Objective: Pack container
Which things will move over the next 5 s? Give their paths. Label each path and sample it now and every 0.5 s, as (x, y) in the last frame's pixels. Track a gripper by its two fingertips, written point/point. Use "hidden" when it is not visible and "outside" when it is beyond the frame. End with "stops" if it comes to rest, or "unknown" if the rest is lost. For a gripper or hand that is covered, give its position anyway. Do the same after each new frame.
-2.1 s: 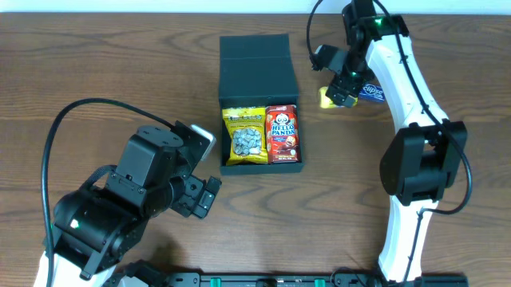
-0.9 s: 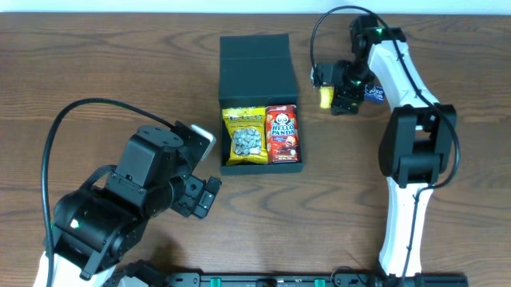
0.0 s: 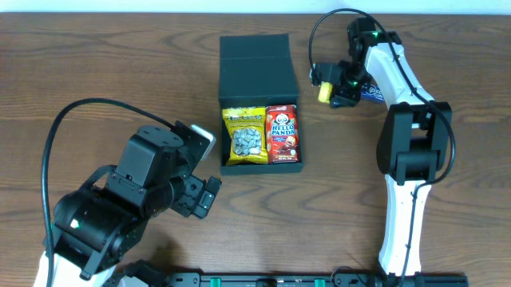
yellow Mentos bottle: (337, 95) (320, 72) (278, 77) (256, 86) (249, 97) (241, 108) stops
right gripper: (338, 105)/(342, 85) (318, 84)/(329, 66) (281, 89)/(288, 70) (262, 98)/(266, 78) (255, 111)/(256, 87) (248, 123)/(247, 97) (251, 109)/(252, 79) (307, 80)/(322, 56) (350, 84)/(368, 64) (359, 94)/(379, 76) (363, 98)/(380, 82)

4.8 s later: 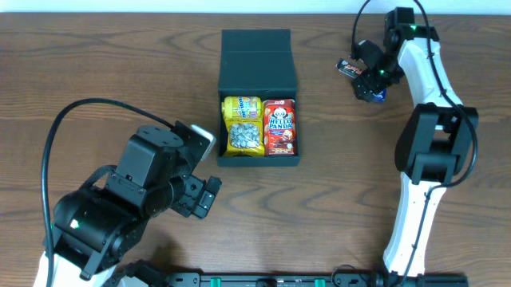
blue Eclipse gum pack: (370, 92) (370, 92) (372, 92) (348, 83) (297, 71) (263, 106) (259, 128) stops
right gripper: (361, 98)/(381, 81) (365, 99)/(380, 84) (368, 98)/(380, 86) (346, 91)/(357, 79) (300, 81)/(310, 68) (252, 111)/(268, 106) (249, 132)/(266, 128) (250, 115)/(270, 109) (271, 89)/(292, 81) (304, 86)/(324, 73) (338, 82)/(355, 66)

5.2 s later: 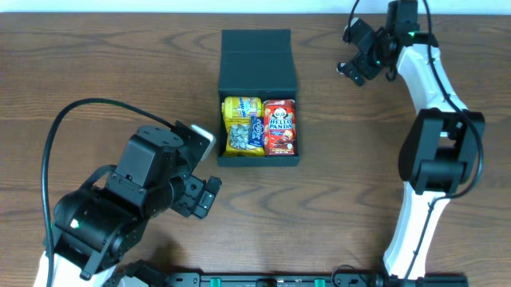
small black Mars bar: (351, 69) (351, 69) (351, 69) (349, 71) (344, 71) (334, 57) (301, 50) (274, 86) (247, 122) (242, 130) (243, 131)
right gripper: (351, 81)/(367, 63) (349, 83)/(363, 65) (347, 85)/(359, 66) (347, 82)/(356, 69) (345, 77)/(352, 69) (335, 65)/(342, 57) (306, 59)/(311, 51) (274, 92)/(282, 85) (243, 126)/(252, 120) (257, 124)/(272, 120) (284, 115)/(305, 112)

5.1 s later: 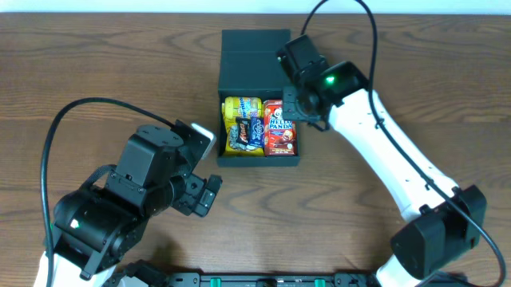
dark green box with hinged lid: (258, 98) (258, 98) (258, 98) (257, 98) (256, 98) (255, 93) (253, 100) (254, 132) stops
left gripper: (184, 179)/(212, 197) (190, 142)/(214, 153) (196, 93)/(210, 94) (197, 83)/(203, 83) (206, 78)/(209, 79) (212, 73)/(212, 77) (215, 73)/(215, 75) (215, 74)/(215, 76) (200, 73)/(200, 76) (193, 128)/(193, 131) (188, 203)/(189, 206)
right gripper: (287, 113)/(310, 111) (306, 101)/(321, 99) (318, 88)/(322, 83) (307, 80)/(308, 76) (298, 75)/(297, 69) (292, 71)/(291, 64) (287, 71)/(287, 65) (291, 66)/(291, 63) (332, 47)/(332, 44) (344, 102)/(344, 98) (345, 184)/(347, 180)

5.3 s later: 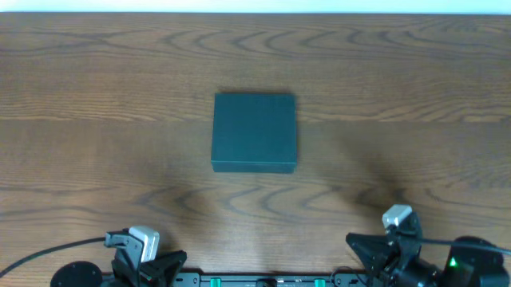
left gripper: (185, 253)/(187, 256) (174, 251)/(198, 260) (155, 225)/(195, 239) (127, 183)/(176, 190) (114, 175)/(161, 171) (115, 168)/(161, 166) stops
right gripper: (346, 239)/(348, 234) (331, 252)/(357, 230) (326, 254)/(359, 227) (326, 254)/(359, 227) (326, 254)/(359, 227) (326, 254)/(359, 227) (328, 250)/(363, 224) (335, 230)/(377, 208) (323, 222)/(361, 198) stops

